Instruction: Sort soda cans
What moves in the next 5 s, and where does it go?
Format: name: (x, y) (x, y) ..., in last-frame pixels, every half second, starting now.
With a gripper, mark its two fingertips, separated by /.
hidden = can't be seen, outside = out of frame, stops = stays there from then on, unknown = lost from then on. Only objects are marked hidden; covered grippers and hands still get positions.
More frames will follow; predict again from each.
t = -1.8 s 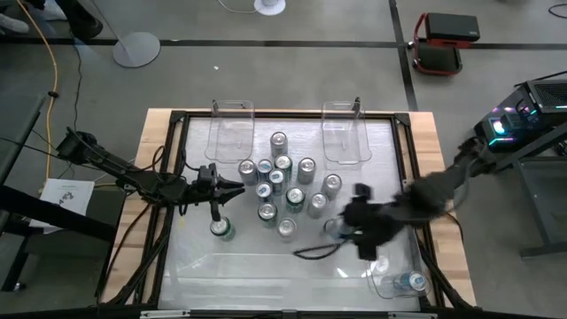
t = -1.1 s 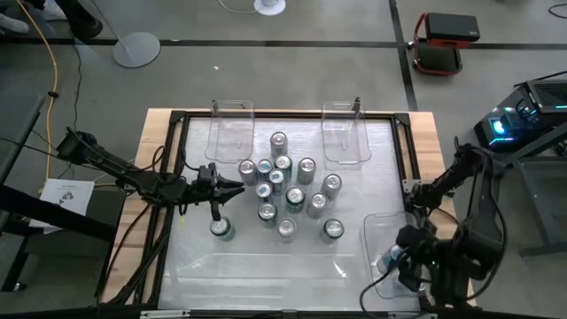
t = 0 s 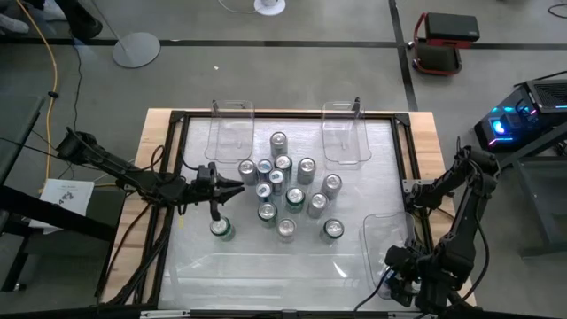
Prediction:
robot's left gripper: (244, 184)/(244, 188) (244, 184)/(244, 188) (244, 184)/(244, 187) (244, 184)/(244, 187) (244, 184)/(244, 188) (250, 183)/(252, 194) (261, 178)/(267, 193) (264, 182)/(271, 197) (263, 181)/(270, 195) stops
robot's right gripper: (387, 283)/(392, 268) (391, 289)/(397, 269) (390, 279)/(397, 259) (342, 275)/(344, 252) (299, 247)/(301, 224) (299, 230)/(303, 206) (302, 224)/(309, 202) (302, 225)/(309, 203) (304, 229)/(310, 208) stops

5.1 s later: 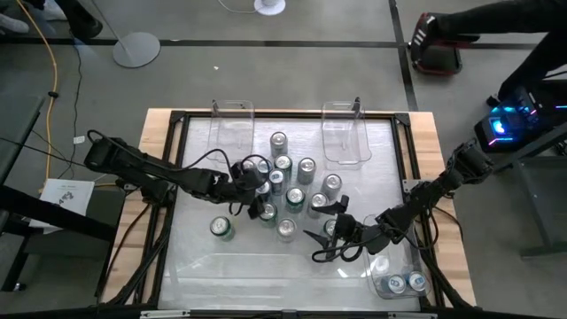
slim blue soda can: (263, 191) (265, 191) (267, 191) (296, 237) (311, 263) (314, 263) (315, 262) (315, 262) (315, 262) (315, 262) (343, 256)
robot's left gripper: (261, 180)/(268, 194) (264, 187)/(268, 198) (269, 181)/(271, 195) (299, 226)/(297, 242) (318, 257)/(316, 273) (316, 252)/(314, 268) (317, 252)/(315, 273) (291, 229)/(292, 252) (275, 213)/(281, 235) stops
robot's right gripper: (304, 230)/(310, 209) (308, 231)/(316, 210) (321, 237)/(328, 215) (345, 251)/(347, 226) (342, 253)/(345, 232) (331, 257)/(335, 236) (323, 261)/(324, 239) (316, 263)/(314, 240) (313, 271)/(311, 249) (311, 272)/(309, 251) (308, 272)/(307, 256)

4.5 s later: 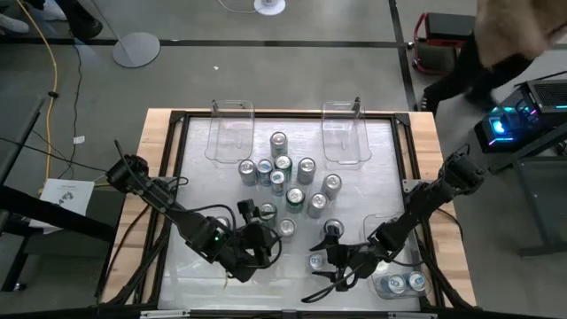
slim blue soda can: (315, 262) (343, 256) (370, 250) (398, 245) (402, 251) (405, 254) (406, 257) (407, 260) stops
robot's left gripper: (275, 212)/(281, 234) (275, 212)/(281, 234) (274, 212)/(281, 234) (274, 212)/(281, 234) (276, 210)/(283, 232) (279, 209)/(285, 231) (279, 209)/(285, 231) (279, 209)/(285, 231) (275, 207)/(280, 228) (266, 181)/(270, 202) (265, 162)/(265, 181)
robot's right gripper: (311, 272)/(309, 251) (308, 272)/(307, 256) (363, 262)/(364, 244) (391, 249)/(394, 234) (396, 257)/(400, 244) (402, 261)/(405, 248) (409, 264)/(416, 249) (412, 266)/(418, 250) (387, 246)/(394, 229) (333, 260)/(334, 239) (313, 249)/(314, 229)

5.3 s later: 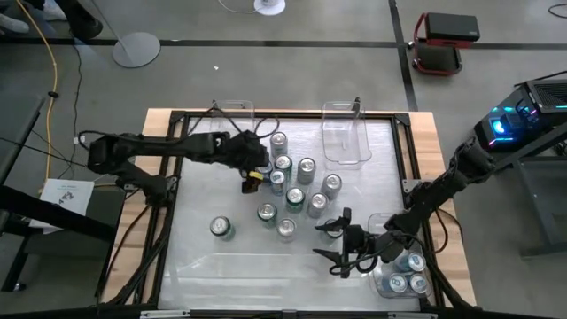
slim blue soda can: (265, 171) (265, 171) (265, 171) (266, 171) (266, 171) (265, 171) (268, 172) (284, 236) (290, 273) (289, 266) (290, 265)
robot's left gripper: (268, 161)/(268, 179) (270, 160)/(271, 178) (268, 154)/(269, 173) (266, 158)/(268, 176) (268, 160)/(270, 177) (268, 162)/(269, 174) (270, 154)/(272, 168) (286, 232)/(281, 250) (295, 266)/(291, 283) (295, 255)/(292, 271) (295, 258)/(291, 276)
robot's right gripper: (312, 249)/(314, 229) (312, 249)/(314, 229) (317, 247)/(320, 227) (330, 238)/(336, 219) (329, 239)/(336, 220) (329, 239)/(336, 220) (332, 240)/(338, 220) (337, 245)/(342, 224) (333, 255)/(336, 236) (330, 254)/(333, 236) (320, 258)/(323, 240)

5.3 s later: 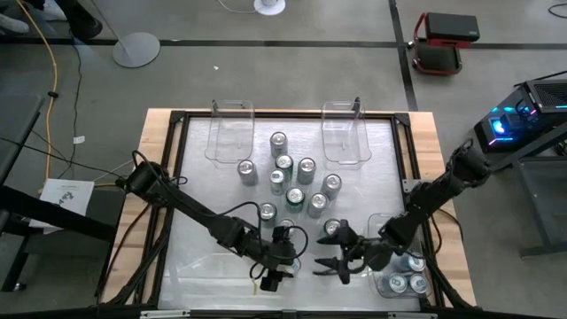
slim blue soda can: (291, 267) (290, 268) (290, 268) (290, 268) (290, 268) (290, 268) (289, 268) (308, 267) (361, 259) (392, 247) (396, 253)
robot's left gripper: (297, 258)/(293, 276) (296, 258)/(292, 277) (290, 255)/(285, 276) (270, 236)/(269, 258) (265, 233)/(266, 255) stops
robot's right gripper: (314, 260)/(316, 243) (311, 269)/(307, 250) (300, 282)/(295, 260) (290, 284)/(283, 259) (286, 277)/(286, 251) (283, 275)/(287, 251) (284, 277)/(287, 257) (290, 273)/(292, 258) (354, 268)/(354, 251) (387, 254)/(389, 238) (391, 259)/(394, 246)

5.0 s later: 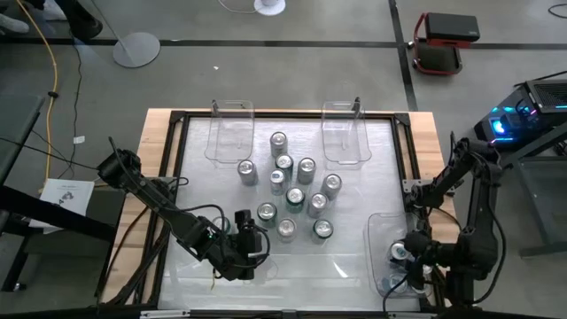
slim blue soda can: (396, 253) (394, 258) (395, 260) (395, 264) stops
robot's left gripper: (268, 231)/(269, 253) (269, 228)/(271, 249) (269, 228)/(271, 249) (269, 228)/(271, 249) (269, 227)/(271, 248) (260, 211)/(262, 231) (248, 198)/(252, 217) (239, 190)/(246, 208) stops
robot's right gripper: (391, 259)/(394, 246) (390, 266)/(393, 252) (390, 266)/(394, 252) (391, 268)/(396, 250) (383, 256)/(388, 238) (326, 246)/(328, 224) (285, 206)/(288, 186) (271, 188)/(276, 170) (271, 185)/(276, 169) stops

